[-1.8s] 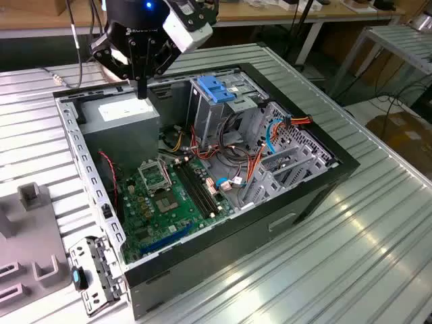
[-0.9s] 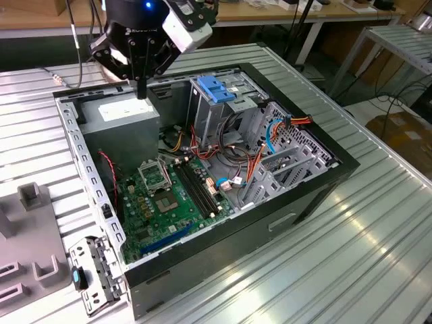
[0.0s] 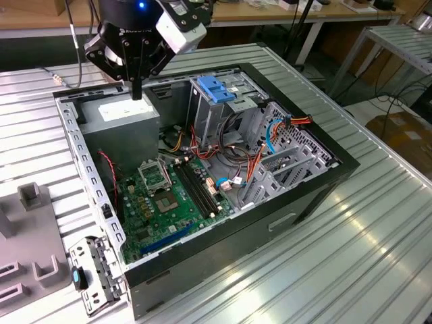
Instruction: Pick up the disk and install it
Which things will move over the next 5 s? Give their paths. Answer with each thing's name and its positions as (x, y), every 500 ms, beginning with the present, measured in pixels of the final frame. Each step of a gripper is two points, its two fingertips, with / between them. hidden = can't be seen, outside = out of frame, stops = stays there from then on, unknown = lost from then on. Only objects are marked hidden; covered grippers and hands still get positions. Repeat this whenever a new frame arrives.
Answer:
gripper: (138, 98)/(138, 98) (137, 98)/(137, 98) (136, 98)/(135, 99) (135, 99)/(134, 99) (134, 99)/(133, 99) (132, 99)/(132, 99) (131, 99)/(131, 100) (130, 100)/(129, 100) (128, 100)/(128, 100) stops

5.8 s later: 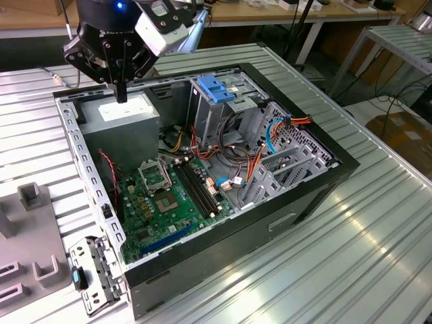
gripper: (124, 101)/(124, 101) (123, 101)/(123, 101) (122, 101)/(121, 102) (120, 102)/(120, 102) (119, 102)/(119, 102) (118, 102)/(118, 102) (117, 102)/(117, 103) (116, 103)/(115, 103) (114, 103)/(114, 103) stops

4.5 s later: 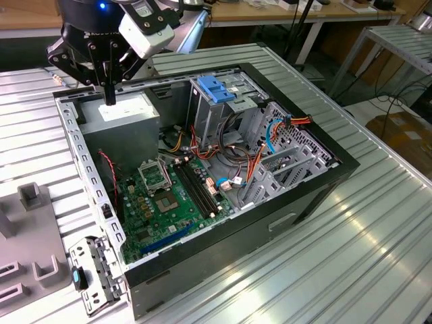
gripper: (113, 103)/(113, 103) (112, 104)/(111, 104) (111, 104)/(110, 104) (109, 104)/(109, 104) (108, 104)/(108, 104) (106, 105)/(106, 105) (104, 105)/(104, 105) (100, 106)/(99, 106) (95, 106)/(95, 106) (90, 104)/(90, 104) (89, 103)/(88, 103)

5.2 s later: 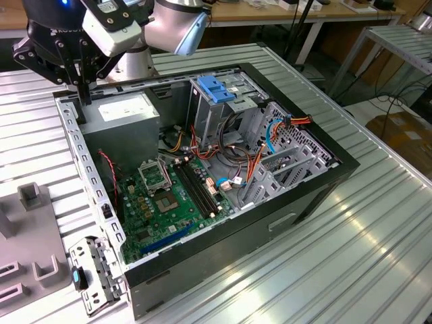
gripper: (89, 103)/(88, 103) (87, 104)/(87, 104) (81, 105)/(81, 105) (77, 106)/(76, 106) (72, 107)/(71, 107) (67, 108)/(66, 108) (62, 109)/(61, 109) (56, 110)/(56, 110) (51, 111)/(51, 111) (44, 113)/(44, 113) (38, 114)/(37, 114)

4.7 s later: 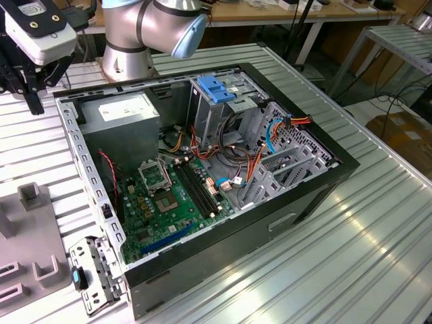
gripper: (41, 113)/(40, 113) (36, 114)/(35, 114) (31, 115)/(30, 116) (24, 117)/(24, 117) (20, 118)/(19, 118) (15, 119)/(15, 119) (15, 119)/(14, 119) (11, 120)/(10, 120) (6, 121)/(5, 121) (1, 122)/(1, 122) outside

